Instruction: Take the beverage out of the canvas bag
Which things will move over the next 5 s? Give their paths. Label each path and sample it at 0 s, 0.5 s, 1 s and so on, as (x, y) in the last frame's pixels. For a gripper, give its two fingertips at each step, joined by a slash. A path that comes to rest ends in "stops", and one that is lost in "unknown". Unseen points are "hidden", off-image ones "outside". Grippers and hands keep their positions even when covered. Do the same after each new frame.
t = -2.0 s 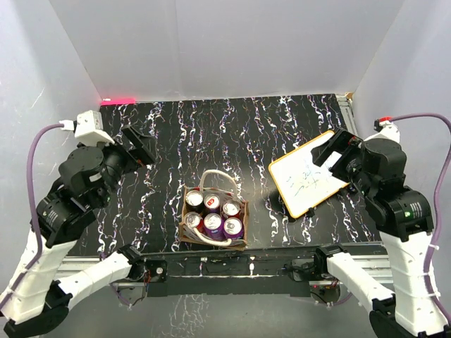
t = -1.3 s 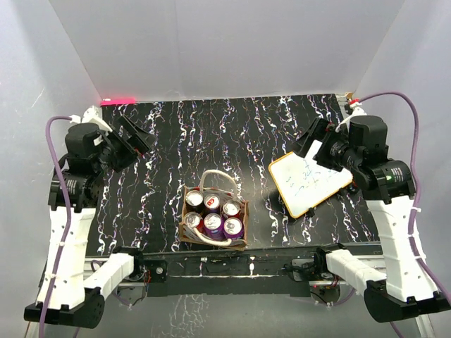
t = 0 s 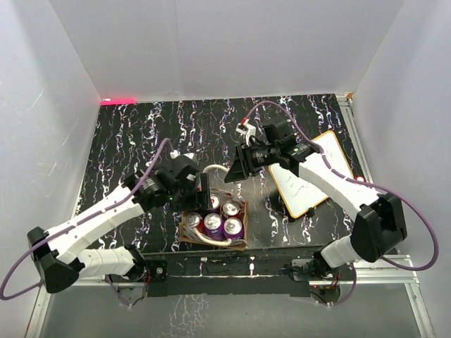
black and yellow can: hidden hidden hidden hidden hidden hidden (195, 183) (189, 161) (169, 132) (152, 119) (140, 126)
robot's left gripper: (191, 209)/(212, 207) (188, 210)/(207, 204) (184, 209)/(205, 197) (183, 206)/(201, 193) (186, 205)/(202, 195) (186, 199)/(201, 192) (183, 180)/(201, 175) (169, 152)/(188, 147) (153, 121)/(172, 115) (137, 112)/(152, 105) (130, 123)/(143, 116)

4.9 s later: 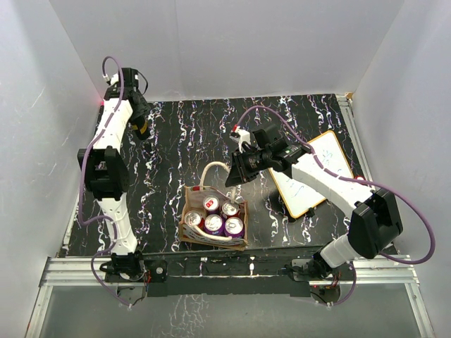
robot's left gripper: (129, 121)/(142, 113) (132, 129)/(144, 122) (126, 127)/(146, 116) (136, 157)/(156, 140) (155, 179)/(168, 161) (181, 182)/(197, 168) (199, 197)/(218, 190) (197, 202)/(218, 197) (200, 204)/(221, 202) (200, 205)/(219, 203) (200, 209)/(219, 207)

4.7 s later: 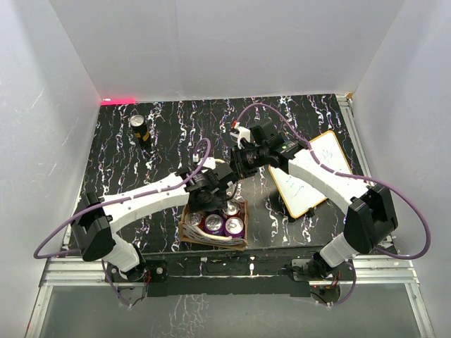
slim blue and silver can: (211, 206) (212, 202) (213, 198) (195, 176) (175, 156) (158, 148) (143, 148) (141, 146) stops
robot's left gripper: (200, 208)/(219, 207) (203, 209)/(218, 208) (204, 198)/(219, 197) (179, 175)/(196, 172) (167, 156)/(185, 153) (142, 153)/(156, 146) (134, 152)/(145, 145) (133, 148)/(144, 140) (134, 146)/(144, 139) (128, 145)/(148, 131) (162, 181)/(178, 165)

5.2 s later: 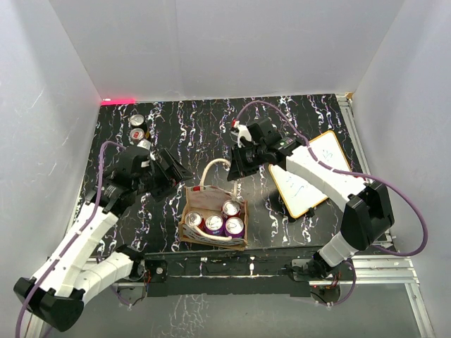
red cola can: (230, 211) (230, 209) (230, 209) hidden hidden hidden hidden hidden (216, 183) (197, 164) (155, 165)
robot's left gripper: (176, 188)/(192, 174) (204, 198)/(222, 189) (222, 200)/(243, 198) (215, 202)/(235, 202) (218, 205)/(239, 207) (217, 207)/(241, 210) (218, 209)/(239, 212) (216, 204)/(235, 206) (208, 186)/(229, 187) (185, 158)/(207, 156) (142, 162)/(161, 155)

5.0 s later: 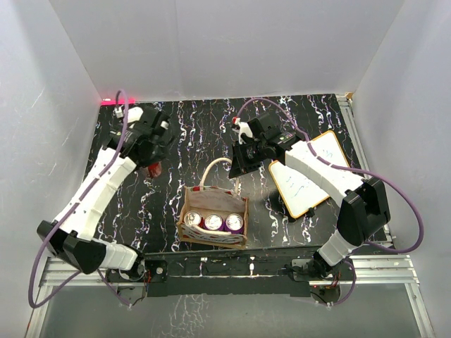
red cola can: (151, 165) (141, 163) (137, 159) (139, 159) (140, 158) hidden (140, 158) stops
robot's left gripper: (139, 164)/(158, 156) (129, 165)/(143, 155) (126, 162)/(139, 151) (129, 161)/(143, 151) (128, 162)/(146, 145) (169, 173)/(189, 160) (196, 193)/(214, 190) (222, 205)/(240, 213) (225, 213)/(244, 225) (222, 213)/(239, 228) (225, 214)/(243, 230)
robot's right gripper: (230, 176)/(232, 175) (229, 176)/(231, 175) (230, 175)/(231, 175) (230, 176)/(231, 175) (230, 175)/(231, 175) (229, 178)/(240, 175) (234, 186)/(251, 181) (243, 211)/(259, 209) (248, 218)/(255, 218) (250, 217)/(252, 218) (249, 217)/(250, 217)

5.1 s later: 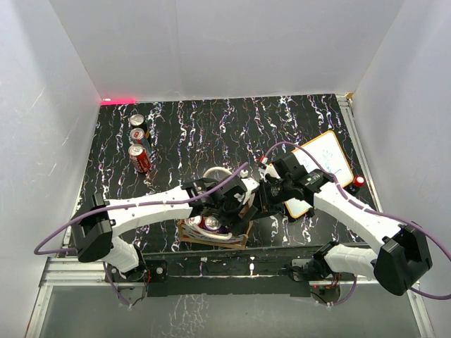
purple soda can: hidden hidden hidden (233, 211) (237, 193) (223, 175) (203, 156) (182, 137) (175, 134) (164, 137) (164, 137)
robot's left gripper: (225, 215)/(243, 231) (228, 216)/(241, 228) (225, 210)/(239, 222) (226, 203)/(242, 214) (225, 182)/(246, 190) (205, 163)/(228, 169) (161, 147)/(186, 147) (169, 131)/(189, 127) (164, 131)/(180, 124) (153, 134)/(167, 127) (154, 134)/(168, 128)
robot's right gripper: (249, 217)/(250, 217) (250, 217)/(252, 217) (249, 212)/(251, 212) (248, 208)/(250, 208) (247, 206)/(249, 206) (247, 204)/(248, 204) (248, 204)/(250, 204) (241, 189)/(254, 186) (238, 187)/(256, 178) (236, 180)/(255, 171) (237, 179)/(257, 170)

